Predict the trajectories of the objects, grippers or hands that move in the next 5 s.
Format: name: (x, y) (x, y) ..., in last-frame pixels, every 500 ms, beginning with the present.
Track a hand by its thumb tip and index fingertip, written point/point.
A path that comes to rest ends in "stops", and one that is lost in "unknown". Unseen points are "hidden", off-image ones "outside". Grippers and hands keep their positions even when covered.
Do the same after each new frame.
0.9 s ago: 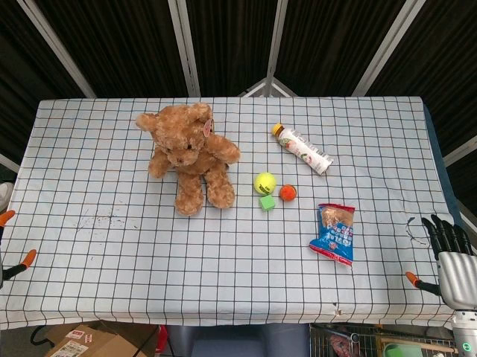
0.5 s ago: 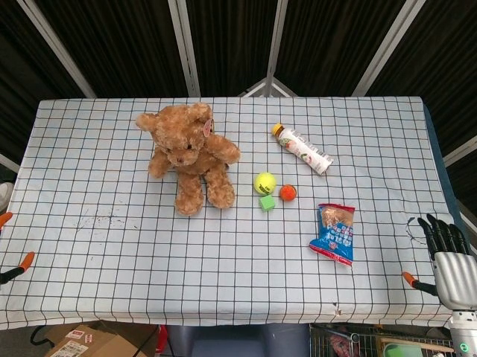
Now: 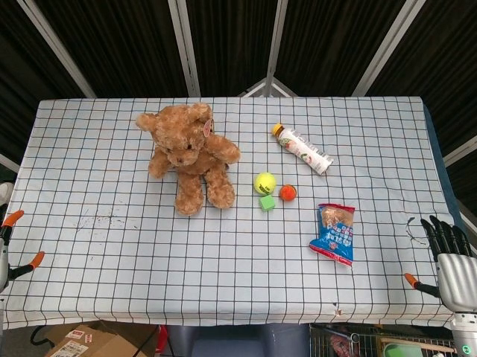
left robot hand: (43, 252)/(23, 212) (83, 232)/(63, 187) (126, 198)/(107, 157) (149, 182)/(136, 150) (163, 178)/(148, 151) (168, 171)/(157, 150) (165, 170)/(157, 148) (176, 176)/(159, 148) (168, 166)/(156, 147) stops
right robot hand: (405, 274)/(422, 219) (411, 275)/(430, 220) (413, 274)/(432, 220) (415, 273)/(435, 219) (415, 272)/(434, 219) (414, 272)/(433, 219) (413, 273)/(430, 220) stops

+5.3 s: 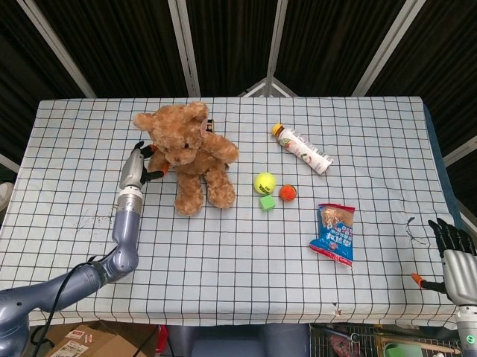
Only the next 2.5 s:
left robot hand: (166, 166)/(156, 147) (173, 167)/(162, 147) (176, 169)/(164, 147) (176, 176)/(161, 148) (116, 207)/(106, 172) (47, 242)/(28, 205)

